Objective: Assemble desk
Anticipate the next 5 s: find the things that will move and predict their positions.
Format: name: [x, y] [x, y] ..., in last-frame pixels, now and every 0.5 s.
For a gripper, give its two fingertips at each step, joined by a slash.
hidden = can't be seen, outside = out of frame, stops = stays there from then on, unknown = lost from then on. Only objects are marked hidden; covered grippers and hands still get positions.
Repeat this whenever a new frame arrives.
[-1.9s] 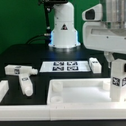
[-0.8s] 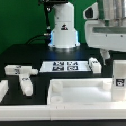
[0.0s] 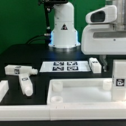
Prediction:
white desk leg: [119, 82] [116, 82] [116, 82] stops
white desk top: [88, 94] [85, 92] stops
gripper: [110, 71]/outside [112, 71]/[124, 72] [110, 71]/[122, 73] [106, 70]/outside [112, 55]/outside [114, 51]/outside [111, 53]/outside [97, 56]/[117, 54] [94, 56]/[113, 55] [90, 59]/[108, 59] [91, 65]/[108, 65]

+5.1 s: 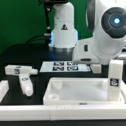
white desk leg: [95, 65] [95, 65] [95, 65] [96, 65] [94, 62] [88, 56] [86, 48] [72, 47] [55, 50] [44, 57] [44, 65]
gripper: [91, 65]/[108, 65] [91, 65]/[108, 66] [90, 65]/[107, 66] [94, 65]/[105, 66] [92, 59]/[99, 59] [83, 52]/[92, 52] [81, 41]/[91, 39] [75, 41]/[85, 39] [52, 35]/[63, 35] [35, 46]/[47, 46] [37, 54]/[48, 54]

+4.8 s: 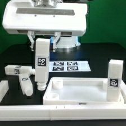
white desk leg: [115, 82] [115, 82] [115, 82] [115, 82] [114, 81] [113, 80] [113, 80] [113, 80] [115, 79] [116, 79] [117, 79]
white desk leg: [42, 64] [48, 67] [51, 72] [51, 73] [52, 78] [52, 78] [53, 78] [53, 78] [54, 78] [56, 79] [56, 79]
gripper: [37, 51]/[49, 51] [42, 55]/[53, 55] [45, 60]/[56, 60] [45, 62]/[56, 61] [46, 66]/[57, 66] [46, 67]/[57, 67] [37, 66]/[61, 63] [42, 69]/[65, 65] [49, 70]/[64, 68] [54, 70]/[61, 70] [58, 71]/[60, 74]

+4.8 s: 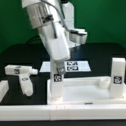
white desk leg: [57, 79] [54, 79] [52, 80] [53, 80] [55, 80] [56, 80] [57, 80] [57, 80] [57, 80] [56, 81] [56, 81]
gripper: [59, 70]/[62, 73] [52, 70]/[61, 72] [44, 70]/[65, 68] [42, 71]/[67, 67] [49, 70]/[60, 69] [54, 69]/[59, 72] [54, 69]/[60, 72] [45, 70]/[68, 70] [44, 72]/[70, 68] [49, 71]/[61, 70] [49, 70]/[58, 72]

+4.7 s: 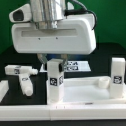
gripper: [50, 71]/[60, 71] [50, 70]/[56, 72] [54, 69]/[60, 72] [46, 69]/[68, 70] [45, 70]/[64, 68] [49, 68]/[59, 69] [51, 68]/[57, 71] [54, 68]/[55, 71] [45, 67]/[66, 69] [41, 70]/[67, 69] [49, 69]/[60, 70]

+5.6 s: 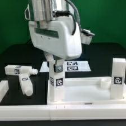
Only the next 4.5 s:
gripper: [52, 68]/[57, 71] [56, 69]/[54, 72] [51, 68]/[61, 73] [45, 70]/[67, 72] [51, 71]/[62, 73] [56, 70]/[59, 73] [60, 71]/[58, 74] [61, 70]/[57, 75] [67, 51]/[64, 56] [78, 53]/[78, 58]

